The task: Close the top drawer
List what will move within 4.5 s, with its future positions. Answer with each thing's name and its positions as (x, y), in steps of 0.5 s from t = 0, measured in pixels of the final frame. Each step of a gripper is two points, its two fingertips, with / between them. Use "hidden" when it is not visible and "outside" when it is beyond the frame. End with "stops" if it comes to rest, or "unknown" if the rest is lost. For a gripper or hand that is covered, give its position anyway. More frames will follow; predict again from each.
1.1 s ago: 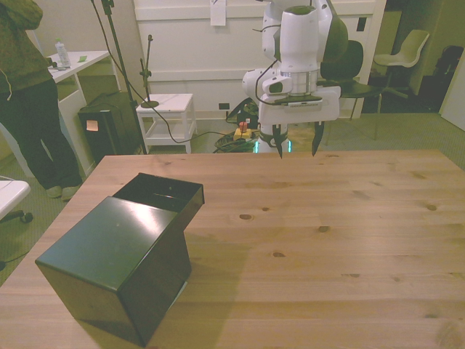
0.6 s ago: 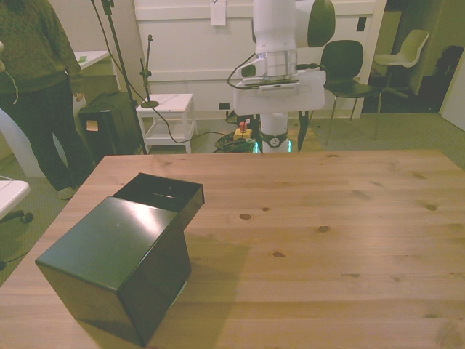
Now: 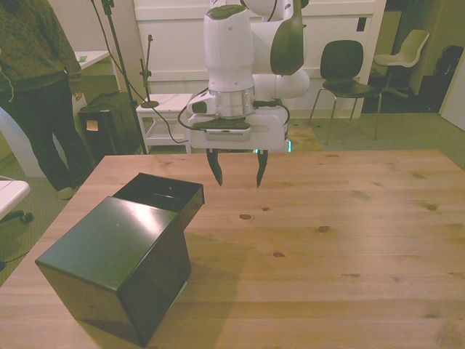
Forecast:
black drawer: (152, 209) (152, 209) (152, 209) (152, 209) (152, 209) (152, 210) (141, 221) (127, 236) (119, 245) hidden
gripper: (223, 182)/(256, 184) (197, 179)/(229, 183) (190, 180)/(219, 185) (189, 184)/(206, 187) (190, 186)/(197, 187) (189, 196)/(189, 196) (181, 201)/(181, 201) (166, 211)/(166, 211) (160, 219)/(160, 219) (174, 216)/(174, 216)

